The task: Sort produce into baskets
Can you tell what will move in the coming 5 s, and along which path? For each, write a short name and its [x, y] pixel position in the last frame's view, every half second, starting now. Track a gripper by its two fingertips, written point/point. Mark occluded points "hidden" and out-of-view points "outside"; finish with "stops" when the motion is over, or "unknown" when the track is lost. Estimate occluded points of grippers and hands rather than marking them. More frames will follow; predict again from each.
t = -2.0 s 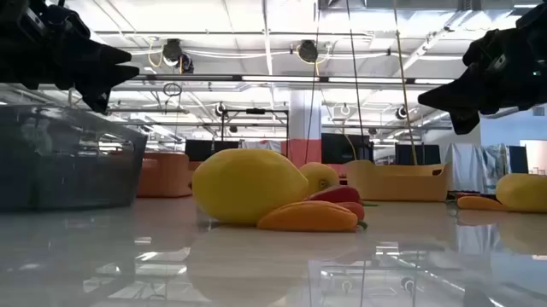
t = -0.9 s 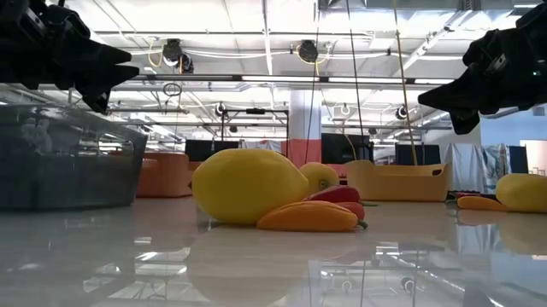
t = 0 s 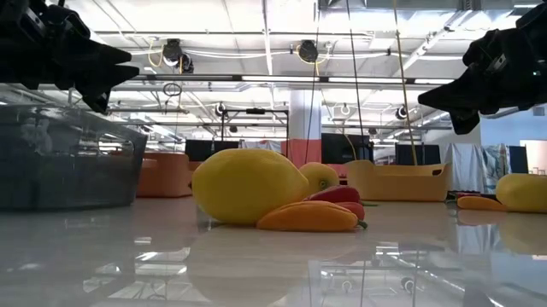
yellow lemon: [249, 187] [249, 187] [249, 187] [249, 187] [249, 187] [249, 187] [249, 187] [249, 187] [249, 187] [250, 187] [256, 157]
robot's left gripper: [137, 74]/[129, 61] [137, 74]/[129, 61] [137, 74]/[129, 61] [135, 30]/[125, 12] [155, 18]/outside outside [294, 25]/outside [259, 150]/[236, 105] [263, 188]/[247, 172] [259, 190]/[240, 175] [261, 164]/[252, 147]
robot's right gripper: [418, 102]/[418, 102] [418, 102]/[418, 102] [418, 101]/[418, 101] [413, 81]/[413, 81] [397, 47]/[397, 47] outside outside outside [385, 2]/[385, 2] [378, 11]/[378, 11] [376, 14]/[376, 14]

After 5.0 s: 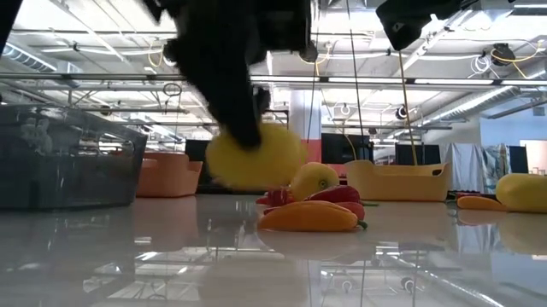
yellow lemon: [256, 157] [160, 65] [63, 94] [22, 148] [9, 178] stops
yellow lemon: [315, 182] [315, 182] [315, 182] [315, 182] [315, 182] [315, 182] [315, 182] [315, 182] [316, 182] [318, 181] [313, 145]
red pepper: [278, 197] [278, 197] [278, 197] [278, 197] [278, 197] [278, 197] [278, 197] [278, 197] [271, 197] stops
robot's left gripper: [261, 164]/[252, 147] [164, 76]/[154, 59] [61, 105]/[53, 92] [22, 139]/[10, 131] [146, 90]/[149, 56] [281, 94]/[289, 65] [344, 123]/[336, 113] [339, 150]/[311, 157] [323, 173]/[291, 181] [323, 179]/[293, 187] [312, 138]/[295, 139]
robot's right gripper: [376, 14]/[376, 14] [374, 9]/[374, 9] [368, 16]/[368, 16] [364, 21]/[364, 21] [362, 22]/[362, 22] [361, 25]/[361, 25] [385, 55]/[385, 55] [393, 47]/[393, 47] stops

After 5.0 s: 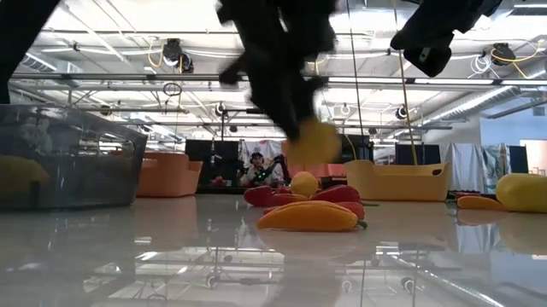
yellow lemon: [313, 145] [168, 58] [66, 111] [55, 146] [47, 174] [52, 174] [57, 174] stops
robot's left gripper: [312, 138]/[295, 139] [171, 66]/[158, 46] [71, 112]/[57, 98] [63, 130]/[45, 117] [111, 106]/[100, 78] [251, 105]/[272, 83] [289, 152]/[312, 142] [295, 176]/[319, 172] [296, 171]/[319, 169] [307, 145]/[328, 143] [297, 151]/[295, 156]
robot's right gripper: [391, 47]/[391, 47] [385, 49]/[385, 49] [377, 55]/[377, 55] [375, 57]/[375, 57] [375, 57]/[375, 57] [376, 58]/[376, 58] [378, 57]/[378, 57] [392, 55]/[392, 55] stops

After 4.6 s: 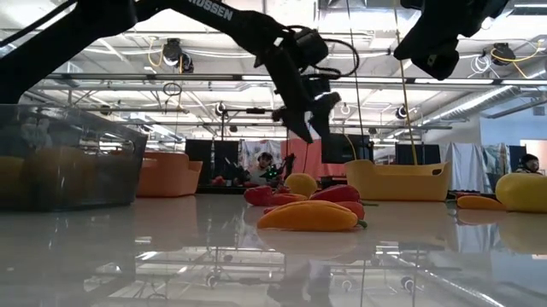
yellow lemon: [301, 186] [301, 186] [301, 186] [301, 186] [301, 186] [301, 186] [300, 186] [298, 184] [270, 136] [149, 57] [108, 93]
robot's left gripper: [311, 140]/[328, 139] [299, 150]/[295, 156] [294, 145]/[289, 152] [273, 131]/[273, 134] [210, 72]/[215, 67] [153, 56]/[166, 44] [175, 56]/[187, 44] [174, 55]/[183, 43] [124, 76]/[128, 68] [112, 103]/[110, 97] [117, 100]/[114, 93]
robot's right gripper: [395, 57]/[395, 57] [394, 57]/[394, 57] [379, 66]/[379, 66] [358, 75]/[358, 75] [298, 121]/[301, 123] [290, 162]/[306, 165] [291, 189]/[308, 187] [291, 190]/[302, 188] [255, 137]/[270, 145] [121, 32]/[141, 60] [90, 66]/[117, 98]

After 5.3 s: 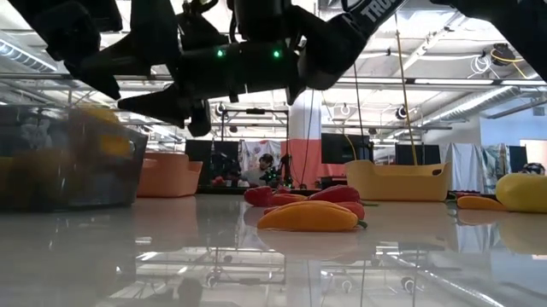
yellow lemon: [50, 174] [19, 172] stops
yellow lemon: [99, 133] [91, 176] stops
yellow lemon: hidden hidden hidden hidden hidden hidden hidden hidden hidden [408, 10] [220, 15]
robot's left gripper: [120, 98]/[118, 90] [140, 82]/[141, 67] [185, 42]/[183, 19] [226, 47]/[225, 23] [262, 65]/[264, 36] [266, 66]/[269, 35] [266, 67]/[269, 37] [266, 67]/[270, 37] [262, 46]/[262, 15] [219, 49]/[218, 28] [167, 81]/[168, 69]
robot's right gripper: [87, 62]/[119, 100] [174, 8]/[194, 46] [409, 19]/[405, 53] outside outside outside outside outside outside [364, 2]/[352, 22] [152, 3]/[165, 23]

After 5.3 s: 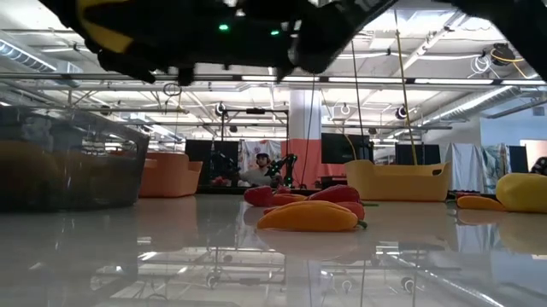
yellow lemon: [107, 19] [70, 55] [77, 169] stops
yellow lemon: [526, 193] [526, 193] [526, 193] [526, 193] [526, 193] [526, 193] [526, 193] [526, 193] [525, 193] [529, 192] [410, 115]
robot's left gripper: [155, 81]/[156, 69] [148, 88]/[149, 76] [147, 89]/[148, 77] [146, 89]/[149, 77] [167, 84]/[176, 68] [217, 61]/[228, 31] [244, 65]/[256, 30] [244, 66]/[253, 30] [236, 70]/[241, 32] [233, 63]/[236, 19] [194, 67]/[199, 29]
robot's right gripper: [89, 11]/[105, 34] [49, 18]/[75, 54] [64, 16]/[86, 59] [218, 31]/[228, 71] [391, 84]/[388, 97] [486, 135]/[469, 140] outside/[512, 165] [544, 168]/[499, 168] [545, 196]/[500, 188] outside/[516, 200] [439, 138]/[424, 144]

